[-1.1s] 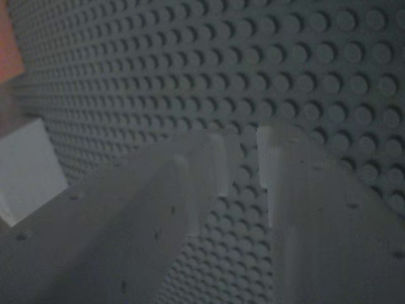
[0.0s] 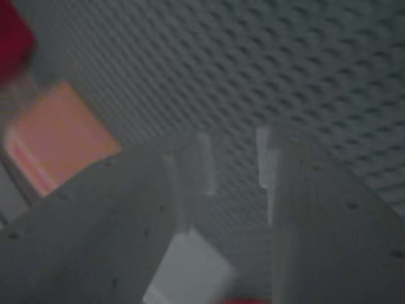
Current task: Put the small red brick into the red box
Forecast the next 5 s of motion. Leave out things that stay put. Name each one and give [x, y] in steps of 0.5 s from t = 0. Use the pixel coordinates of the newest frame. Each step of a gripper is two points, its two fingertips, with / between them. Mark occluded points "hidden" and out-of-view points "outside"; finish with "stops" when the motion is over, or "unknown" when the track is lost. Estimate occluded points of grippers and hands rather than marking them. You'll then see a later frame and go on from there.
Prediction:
small red brick: hidden hidden [116, 30] [134, 51] [165, 85] [196, 120] [217, 139] [225, 146] stops
white gripper: [224, 134]/[261, 129] [172, 132]/[261, 129] [119, 131]/[261, 129] [99, 130]/[261, 128] [102, 129]/[261, 128] [104, 129]/[261, 128] [163, 130]/[261, 128] [196, 130]/[262, 128] stops

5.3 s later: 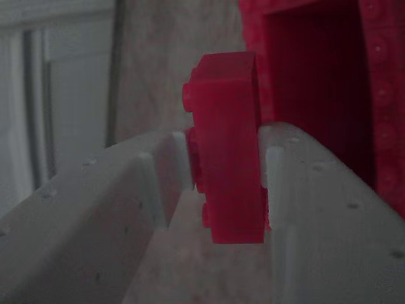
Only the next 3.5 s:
small red brick: [226, 147] [340, 73] hidden hidden hidden hidden hidden hidden
white gripper: [199, 130]/[262, 128] [170, 132]/[261, 128] [192, 133]/[261, 128] [214, 133]/[261, 128] [236, 134]/[261, 129] stops

